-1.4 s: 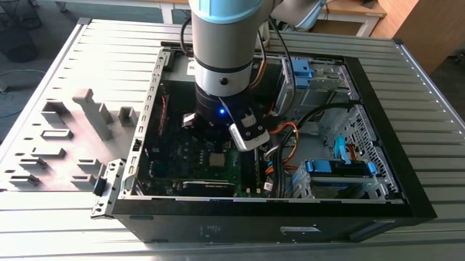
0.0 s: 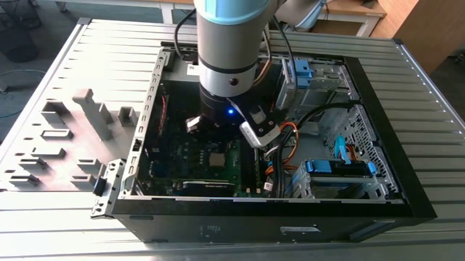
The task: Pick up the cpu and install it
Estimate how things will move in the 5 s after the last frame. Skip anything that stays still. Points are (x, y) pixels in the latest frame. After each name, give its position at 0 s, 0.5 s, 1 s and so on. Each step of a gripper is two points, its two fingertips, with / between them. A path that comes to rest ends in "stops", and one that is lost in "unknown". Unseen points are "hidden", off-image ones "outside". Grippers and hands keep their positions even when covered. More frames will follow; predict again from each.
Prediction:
gripper: (223, 149)/(222, 149) (233, 149)/(232, 149) (237, 149)/(236, 149) (238, 149)/(238, 149) (241, 148)/(240, 148) (241, 148)/(241, 148) (241, 147)/(241, 148) (241, 146)/(241, 146) stops

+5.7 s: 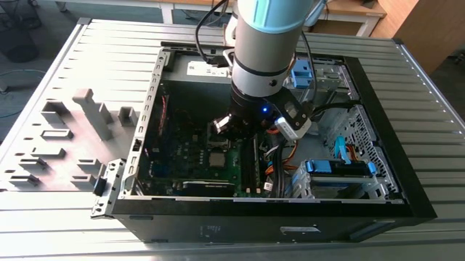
gripper: (244, 143)/(244, 143) (245, 143)/(244, 143) (245, 143)/(244, 143) (244, 143)/(244, 143) (244, 143)/(244, 143) (244, 143)/(244, 143) (245, 141)/(244, 141) (245, 139)/(244, 139) (244, 138)/(244, 138) (244, 134)/(243, 134) (241, 132)/(240, 132)

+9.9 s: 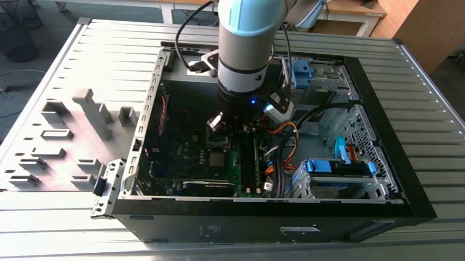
metal CPU socket cover: (217, 135) (217, 135) (217, 136) (217, 138) (217, 139) (217, 142) (217, 144) (217, 147) (217, 151) (217, 156) (217, 160)
gripper: (234, 136)/(234, 136) (234, 138)/(234, 138) (234, 139)/(234, 139) (234, 141)/(234, 141) (234, 143)/(234, 144) (235, 146)/(235, 146) (235, 149)/(235, 149) (236, 152)/(236, 152) (237, 155)/(237, 155) (238, 159)/(238, 159) (239, 162)/(238, 162)

